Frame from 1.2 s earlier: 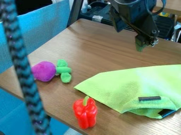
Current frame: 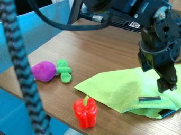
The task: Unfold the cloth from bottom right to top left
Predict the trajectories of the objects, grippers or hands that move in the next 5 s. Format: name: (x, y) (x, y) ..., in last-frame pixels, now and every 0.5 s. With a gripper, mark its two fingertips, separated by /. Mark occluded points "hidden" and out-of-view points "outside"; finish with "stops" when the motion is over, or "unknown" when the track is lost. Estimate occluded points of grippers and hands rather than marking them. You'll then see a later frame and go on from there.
light green cloth: (139, 89) (139, 89) (139, 89) (139, 89) (139, 89) (139, 89) (139, 88) (138, 85) (137, 81) (134, 77) (131, 74)
black robot gripper: (145, 71)/(161, 93) (145, 81)/(161, 103) (146, 91)/(160, 114) (148, 97)/(158, 114) (150, 101)/(155, 107) (147, 94)/(151, 96) (139, 73)/(143, 75) (128, 57)/(132, 58) (121, 49)/(124, 50) (113, 41)/(116, 41) (108, 37)/(110, 37)

